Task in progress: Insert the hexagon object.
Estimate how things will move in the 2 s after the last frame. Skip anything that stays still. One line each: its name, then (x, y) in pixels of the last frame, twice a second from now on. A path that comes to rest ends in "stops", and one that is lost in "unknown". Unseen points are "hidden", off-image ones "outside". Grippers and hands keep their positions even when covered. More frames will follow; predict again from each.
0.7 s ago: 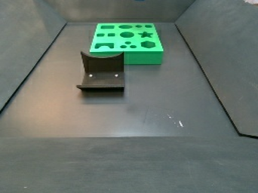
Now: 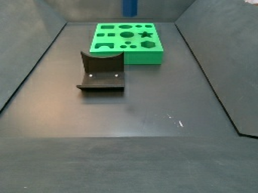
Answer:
blue hexagonal peg: (130, 7) (138, 15) (143, 18) (148, 21) (152, 23)

